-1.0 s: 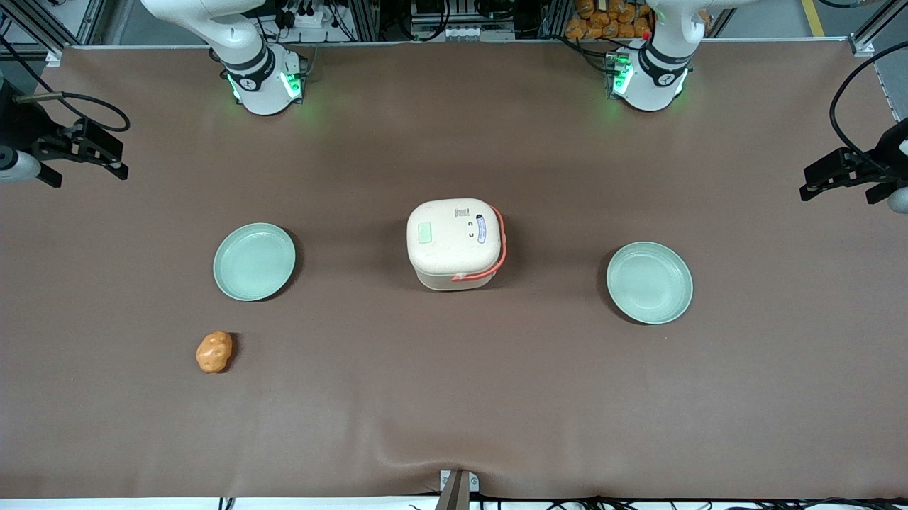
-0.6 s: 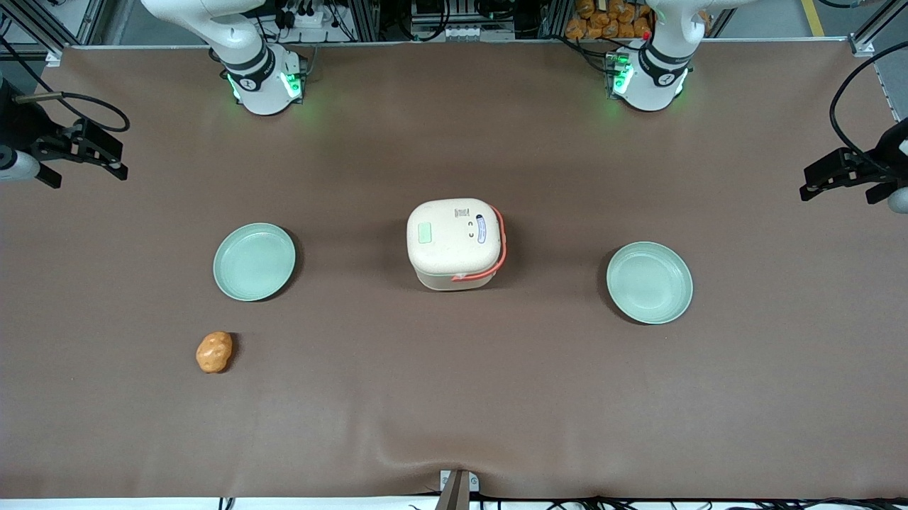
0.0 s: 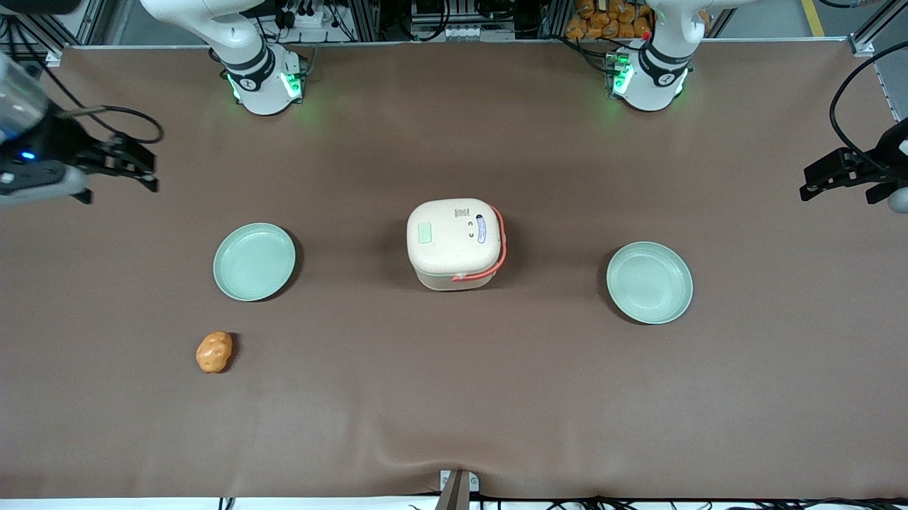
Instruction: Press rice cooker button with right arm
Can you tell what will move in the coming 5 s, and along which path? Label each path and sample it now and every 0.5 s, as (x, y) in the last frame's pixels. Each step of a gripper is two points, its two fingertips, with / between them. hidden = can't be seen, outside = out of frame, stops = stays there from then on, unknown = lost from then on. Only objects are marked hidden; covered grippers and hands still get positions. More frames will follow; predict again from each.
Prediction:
gripper: (95, 199)/(156, 188) (190, 220)/(247, 207) (288, 233)/(313, 227) (361, 239)/(361, 239) (395, 239)/(395, 239) (424, 235)/(424, 235) (428, 233)/(429, 233) (428, 233)/(428, 233) (427, 235)/(428, 235) (427, 235)/(428, 235) (417, 223)/(425, 223)

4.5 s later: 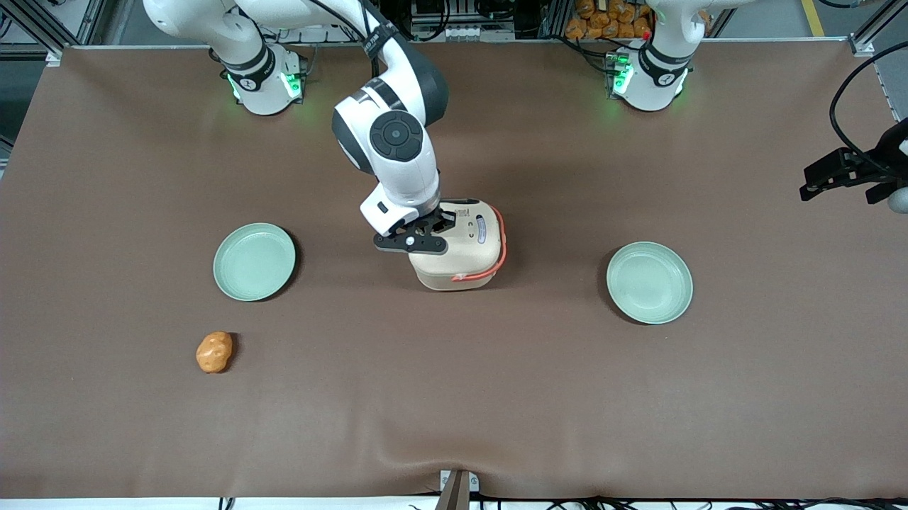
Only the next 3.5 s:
gripper: (427, 234)/(428, 234) (415, 222)/(424, 223) (309, 211)/(351, 217) (148, 193)/(208, 195) (52, 197)/(116, 192) (27, 195)/(88, 189) (42, 188)/(101, 178) (43, 191)/(102, 182)

